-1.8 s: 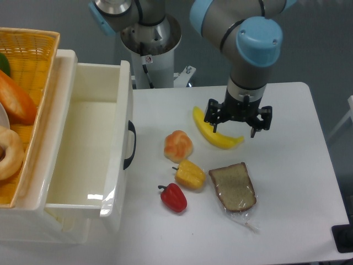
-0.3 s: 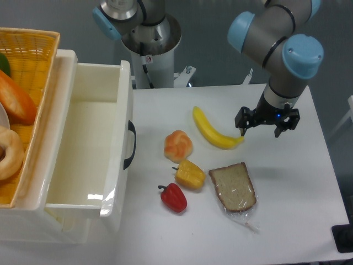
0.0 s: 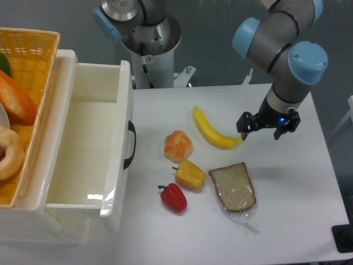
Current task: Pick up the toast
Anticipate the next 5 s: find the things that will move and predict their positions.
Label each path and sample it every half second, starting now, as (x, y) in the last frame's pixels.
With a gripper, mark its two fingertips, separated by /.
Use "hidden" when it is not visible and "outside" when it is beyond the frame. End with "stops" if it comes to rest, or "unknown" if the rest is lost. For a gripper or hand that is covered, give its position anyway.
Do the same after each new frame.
gripper: (273, 138)/(243, 138) (277, 146)/(249, 149) (281, 164)/(252, 167) (270, 183)/(241, 184) (272, 196)/(242, 196) (277, 207)/(247, 207) (277, 206)/(250, 214) (270, 210)/(243, 218) (267, 213)/(241, 221) (263, 215)/(236, 222) (259, 217)/(232, 223)

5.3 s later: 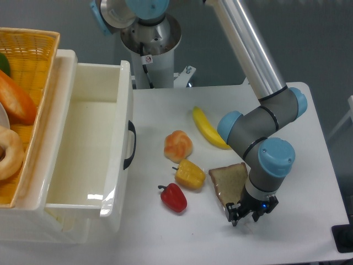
toast slice in plastic bag: (233, 188) (232, 186) (233, 183) (239, 181) (251, 179) (222, 171) (193, 163) (163, 155) (123, 148) (91, 142) (77, 143)
gripper: (256, 218)/(234, 223) (251, 220)/(237, 223) (241, 222)/(241, 222) (242, 219)/(242, 219) (249, 205)/(249, 205) (239, 174)/(239, 174) (204, 163)/(204, 163) (144, 157)/(144, 157) (96, 145)/(96, 145) (49, 129)/(49, 129) (32, 131)/(32, 131)

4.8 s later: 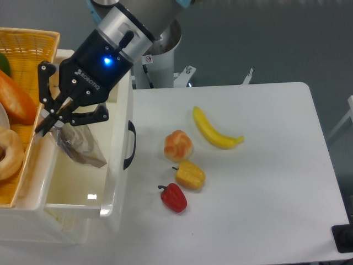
toast slice in plastic bag: (79, 142) (73, 144) (81, 148) (95, 160) (101, 166) stops
gripper: (39, 132)/(39, 132) (33, 134)/(33, 134) (42, 138)/(30, 129) (54, 137)/(26, 116) (105, 136)/(60, 105) (143, 144)/(101, 129) (138, 154)/(109, 147) (128, 152)/(93, 143) (140, 151)/(99, 140) (154, 144)/(110, 134) (175, 134)/(131, 129)

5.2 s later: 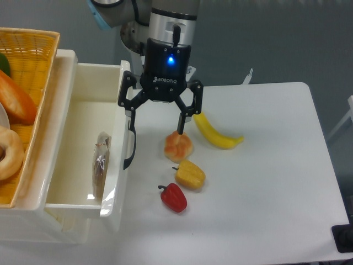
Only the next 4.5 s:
toast slice in plastic bag: (101, 166) (101, 166) (101, 166) (101, 166) (99, 166) (97, 167) (97, 157) (96, 145) (96, 133) (95, 121)
gripper: (178, 132)/(134, 128) (171, 133)/(129, 130) (141, 138)/(99, 132) (126, 152)/(84, 144) (96, 157)/(94, 156) (93, 153)/(93, 153) (90, 141)/(90, 141) (86, 125)/(86, 125) (89, 110)/(89, 110) (87, 96)/(87, 96)

